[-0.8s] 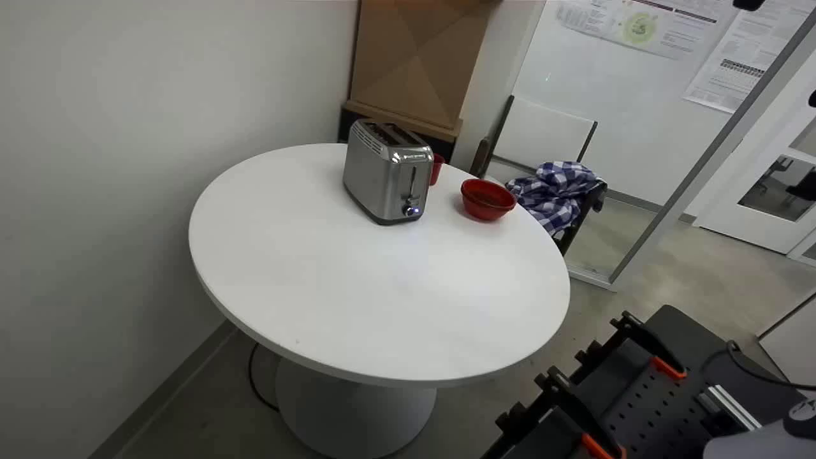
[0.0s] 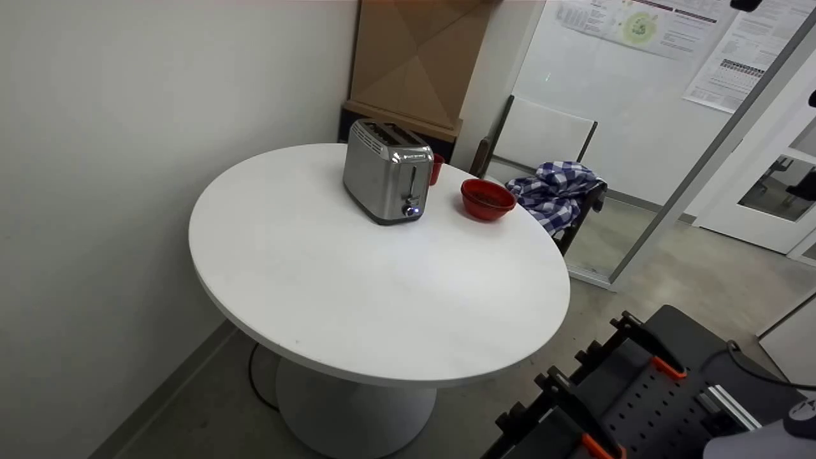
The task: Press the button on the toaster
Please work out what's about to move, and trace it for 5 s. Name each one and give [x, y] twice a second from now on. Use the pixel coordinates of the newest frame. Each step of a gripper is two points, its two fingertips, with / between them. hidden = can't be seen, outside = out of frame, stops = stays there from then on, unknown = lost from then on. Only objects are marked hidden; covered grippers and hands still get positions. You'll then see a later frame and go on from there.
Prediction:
gripper: [736, 8]/outside [657, 74]/[630, 83] [596, 154]/[571, 170] [548, 187]/[528, 205] [509, 208]/[489, 225] [481, 210]/[458, 224] [470, 206]/[447, 219] [462, 207]/[438, 220] [457, 207]/[433, 218] [451, 204]/[426, 214] [445, 203]/[421, 214]

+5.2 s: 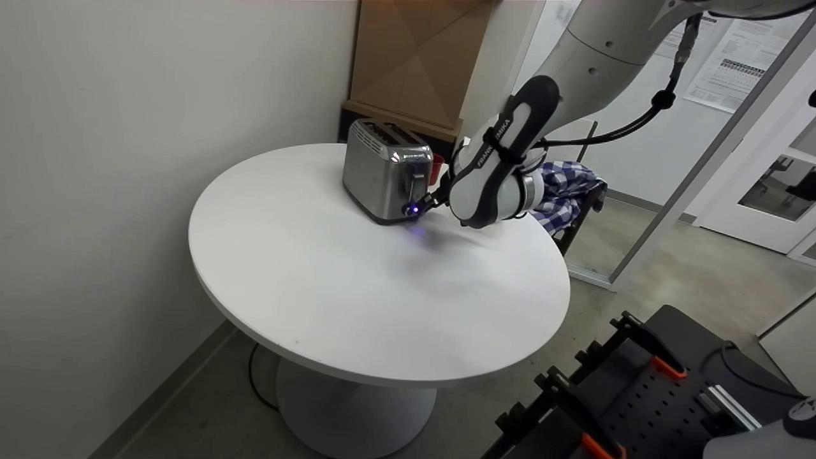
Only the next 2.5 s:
silver toaster lever: [411, 198] [418, 176] stops
gripper: [444, 204]/[419, 213] [437, 215]/[412, 224] [444, 216]/[419, 219] [469, 212]/[440, 214] [507, 203]/[479, 212] [541, 183]/[514, 194]

